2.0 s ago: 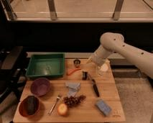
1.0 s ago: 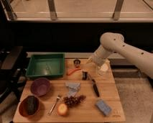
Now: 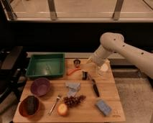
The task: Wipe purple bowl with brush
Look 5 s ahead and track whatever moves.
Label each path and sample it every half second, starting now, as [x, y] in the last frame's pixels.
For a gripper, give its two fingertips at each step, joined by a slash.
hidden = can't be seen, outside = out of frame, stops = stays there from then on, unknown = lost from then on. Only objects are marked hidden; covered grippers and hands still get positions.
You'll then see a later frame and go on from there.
dish brush with black handle: [92, 83] [92, 83] [92, 83] [92, 83] [92, 83] [92, 83] [92, 83] [92, 83] [92, 83] [94, 82] [91, 78]
robot's right gripper: [86, 66]/[98, 74] [85, 63]/[98, 70] [88, 67]/[100, 73] [89, 69]/[101, 75] [89, 70]/[101, 75] [90, 74]/[102, 79] [91, 79]/[103, 83] [91, 81]/[102, 86] [91, 83]/[101, 87] [94, 84]/[97, 86] [94, 84]/[95, 84]

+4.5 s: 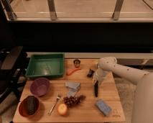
dish brush with black handle: [94, 82] [91, 78] [87, 73] [79, 71] [69, 70] [63, 70] [59, 72] [56, 75] [53, 79] [53, 81] [52, 85]
robot's right gripper: [94, 84]/[97, 86] [94, 84]/[95, 84] [90, 76]/[90, 77] [80, 73]/[80, 73] [71, 73]/[71, 73] [69, 72]/[70, 72] [63, 74]/[64, 73] [61, 76]/[61, 75] [58, 80]/[59, 80] [57, 81]/[58, 80] [57, 84]/[57, 84]

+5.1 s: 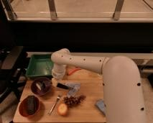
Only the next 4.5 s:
dish brush with black handle: [52, 85] [50, 86] [49, 86] [49, 87] [52, 84] [49, 84] [49, 87] [52, 85] [48, 86] [51, 88]
robot's right gripper: [57, 85]/[57, 84] [57, 83]/[57, 82] [52, 81]/[53, 81] [52, 86]/[53, 86] [59, 83]/[59, 82] [52, 82]/[53, 81] [55, 87]/[55, 87] [60, 85]/[61, 84] [53, 84]/[53, 84] [55, 88]/[55, 87]

